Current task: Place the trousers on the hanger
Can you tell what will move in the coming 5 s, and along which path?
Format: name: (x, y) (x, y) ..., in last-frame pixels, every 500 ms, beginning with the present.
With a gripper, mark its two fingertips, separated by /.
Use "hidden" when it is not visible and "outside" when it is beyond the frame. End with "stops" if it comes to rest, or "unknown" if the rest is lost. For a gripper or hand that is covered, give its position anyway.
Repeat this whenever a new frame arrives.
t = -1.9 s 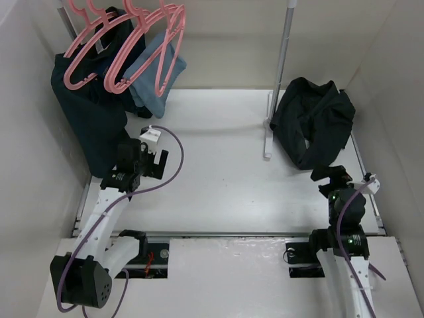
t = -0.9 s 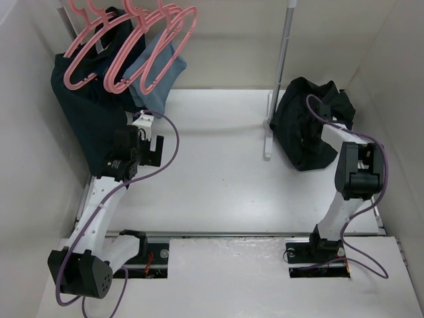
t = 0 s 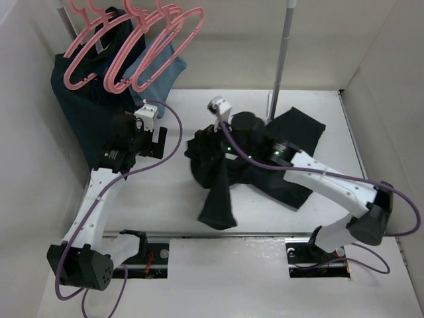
black trousers: (257, 162) (255, 165) (255, 166) (226, 161) (217, 178) (218, 181) (219, 181) (219, 181) (219, 181) (218, 181) (213, 172)
robot's left gripper: (137, 139)/(163, 146) (171, 160)/(186, 180) (173, 194)/(176, 205) (158, 158)/(164, 162) (139, 138)/(162, 149) (225, 157)/(234, 181) (267, 170)/(273, 190) (264, 176)/(265, 179) (266, 179)/(267, 183) (265, 166)/(266, 167) (210, 131)/(212, 132)
robot's right gripper: (185, 152)/(203, 139) (284, 138)/(303, 150) (294, 151)/(304, 161) (233, 147)/(233, 147) (209, 215)/(224, 196) (281, 174)/(298, 190) (295, 182)/(306, 203) (292, 192)/(303, 213) (290, 192)/(302, 212) (281, 194)/(295, 212) (275, 200)/(275, 200)

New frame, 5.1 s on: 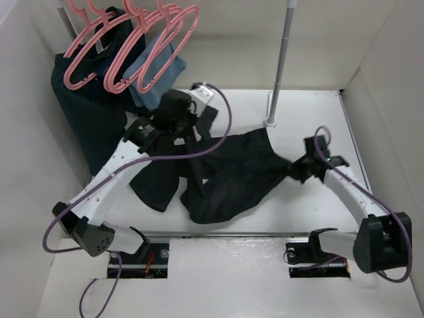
black trousers: (212, 170) (255, 162) (245, 156) (243, 168) (244, 174) (244, 174) (242, 174) (240, 175) (237, 176) stops
robot's left gripper: (185, 122)/(187, 123) (139, 169)/(140, 170) (126, 169)/(128, 170) (105, 203)/(118, 207) (88, 194)/(108, 202) (126, 185)/(148, 195) (98, 199)/(104, 202) (100, 161)/(121, 169) (185, 165)/(197, 180) (216, 157)/(229, 171) (217, 163)/(219, 165)
robot's right gripper: (287, 173)/(287, 173) (348, 163)/(348, 164) (335, 159)/(335, 159) (328, 181)/(328, 181) (340, 177)/(340, 178) (339, 179)/(340, 179) (339, 179)/(339, 180) (341, 168)/(347, 188) (313, 134)/(332, 149) (331, 135)/(347, 153) (318, 137)/(332, 151)

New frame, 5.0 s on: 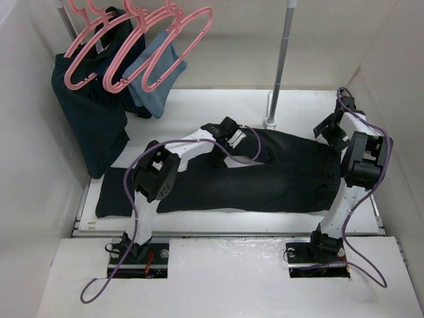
robot's left gripper: (215, 162)/(217, 163) (210, 156)/(211, 157) (148, 132)/(159, 136) (192, 149)/(203, 162) (202, 149)/(213, 160) (163, 131)/(165, 132) (139, 136)/(142, 138) (144, 160)/(154, 173) (135, 148)/(147, 154) (162, 168)/(171, 177) (183, 175)/(188, 184)
robot's right gripper: (318, 139)/(332, 153) (326, 148)/(326, 148) (327, 147)/(327, 147) (324, 140)/(324, 140) (323, 141)/(323, 141) (333, 142)/(333, 142) (335, 138)/(335, 138) stops

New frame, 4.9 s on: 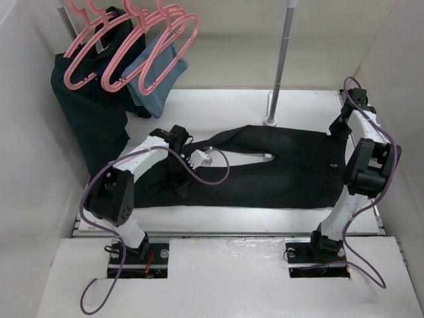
robot's left gripper: (180, 186)/(185, 195) (146, 152)/(149, 153) (145, 175)/(151, 177) (142, 164)/(151, 166) (142, 171)/(149, 173) (149, 174)/(151, 174) (125, 131)/(127, 131) (110, 138)/(112, 139) (101, 136)/(103, 137) (116, 132)/(123, 135) (118, 150)/(125, 157)
robot's right gripper: (335, 137)/(335, 137) (336, 134)/(336, 134) (334, 135)/(334, 135) (334, 135)/(334, 135) (334, 135)/(334, 135) (334, 135)/(334, 135) (337, 130)/(337, 130) (340, 123)/(340, 123) (343, 119)/(343, 119) (339, 121)/(339, 121) (332, 119)/(332, 119)

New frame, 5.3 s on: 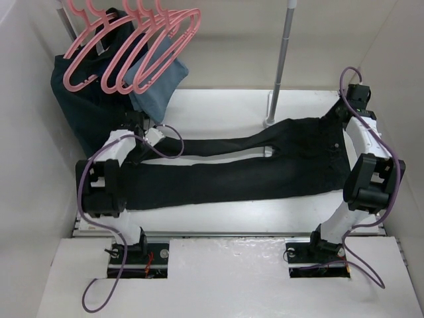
robot's left gripper: (128, 157)/(134, 164) (126, 155)/(133, 162) (128, 160)/(130, 161) (118, 149)/(120, 150) (104, 149)/(106, 150) (121, 205)/(125, 212) (118, 144)/(128, 150) (124, 152)/(133, 155) (126, 150)/(132, 151) (128, 151)/(138, 151) (130, 146)/(132, 146)
robot's right gripper: (327, 118)/(327, 118) (327, 118)/(327, 118) (330, 116)/(330, 116) (334, 117)/(334, 117) (335, 120)/(335, 120) (336, 120)/(336, 120) (336, 120)/(336, 120) (339, 121)/(339, 121) (343, 124)/(343, 124) (340, 126)/(340, 126) (339, 123)/(339, 123)

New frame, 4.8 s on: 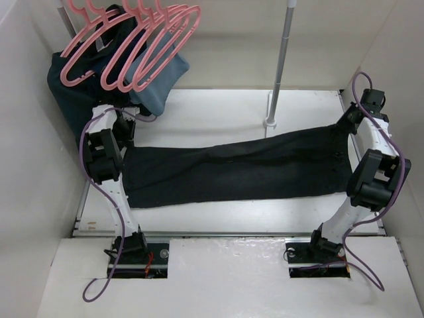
black trousers: (242, 169) (237, 161) (237, 160) (232, 176) (232, 180) (236, 185) (236, 185) (235, 183) (235, 168) stops
robot's left gripper: (132, 148)/(134, 148) (114, 128)/(116, 128) (109, 135)/(111, 135) (111, 187)/(113, 187) (104, 179)/(106, 179) (106, 213)/(114, 215) (104, 178)/(113, 182) (116, 195)/(124, 198) (116, 169)/(124, 172) (118, 174)/(126, 176) (120, 175)/(125, 176)
robot's right gripper: (338, 126)/(338, 126) (340, 120)/(340, 120) (343, 119)/(343, 119) (339, 171)/(339, 171) (347, 167)/(347, 167) (362, 172)/(364, 192) (336, 148)/(339, 152) (314, 173)/(314, 173) (310, 138)/(322, 150) (315, 166)/(326, 185) (327, 163)/(327, 163)

